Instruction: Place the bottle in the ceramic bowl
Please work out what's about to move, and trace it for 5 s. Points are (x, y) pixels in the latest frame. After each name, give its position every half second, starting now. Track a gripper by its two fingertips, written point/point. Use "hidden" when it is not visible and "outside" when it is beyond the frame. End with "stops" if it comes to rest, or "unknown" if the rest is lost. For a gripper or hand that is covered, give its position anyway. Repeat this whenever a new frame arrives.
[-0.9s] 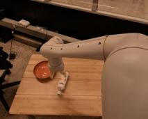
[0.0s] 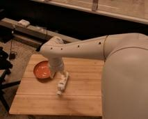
small white bottle: (63, 83) (63, 83) (63, 83) (63, 83) (63, 83) (63, 83) (63, 83) (63, 83) (63, 83) (63, 83) (65, 77)
robot's right gripper: (51, 78)/(66, 77) (52, 78)/(66, 77) (52, 78)/(66, 77) (53, 78)/(67, 77) (55, 81)/(68, 79) (56, 82)/(68, 80) (57, 82)/(69, 80) (57, 82)/(70, 80) (57, 81)/(69, 80) (59, 82)/(66, 81) (66, 76)/(67, 76)

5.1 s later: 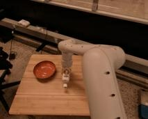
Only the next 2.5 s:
small white bottle: (66, 76) (58, 69) hidden hidden hidden hidden
robot's right gripper: (66, 74)/(67, 74) (58, 69)/(59, 69) (48, 66)/(52, 64) (41, 66)/(52, 61) (39, 67)/(52, 60) (39, 67)/(51, 60)

